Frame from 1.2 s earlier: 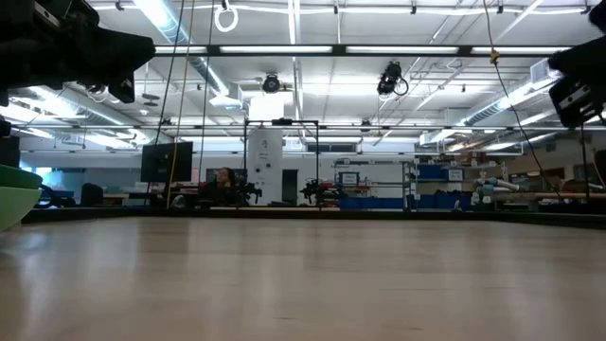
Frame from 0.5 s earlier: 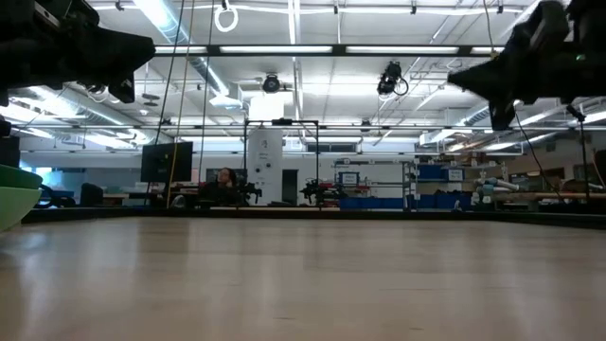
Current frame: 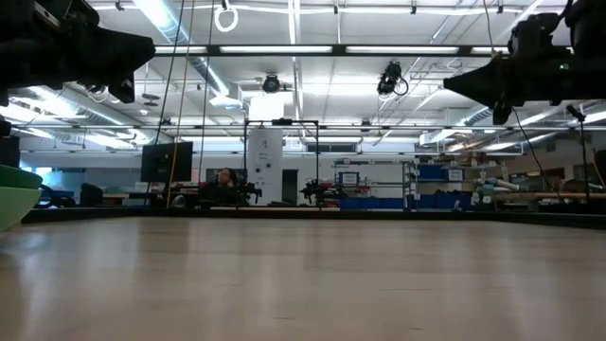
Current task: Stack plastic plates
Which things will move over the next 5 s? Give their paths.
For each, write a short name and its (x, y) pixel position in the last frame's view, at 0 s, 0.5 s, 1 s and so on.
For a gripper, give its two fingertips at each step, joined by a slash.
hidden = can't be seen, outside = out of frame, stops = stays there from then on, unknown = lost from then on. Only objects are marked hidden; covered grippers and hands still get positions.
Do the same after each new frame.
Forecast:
robot's right gripper: (443, 84)/(443, 84) (464, 68)/(464, 69) (458, 89)/(458, 89) (459, 87)/(459, 87) (458, 98)/(458, 99) (465, 87)/(465, 87) (476, 73)/(476, 74) (484, 79)/(484, 79) (482, 77)/(478, 81) stops

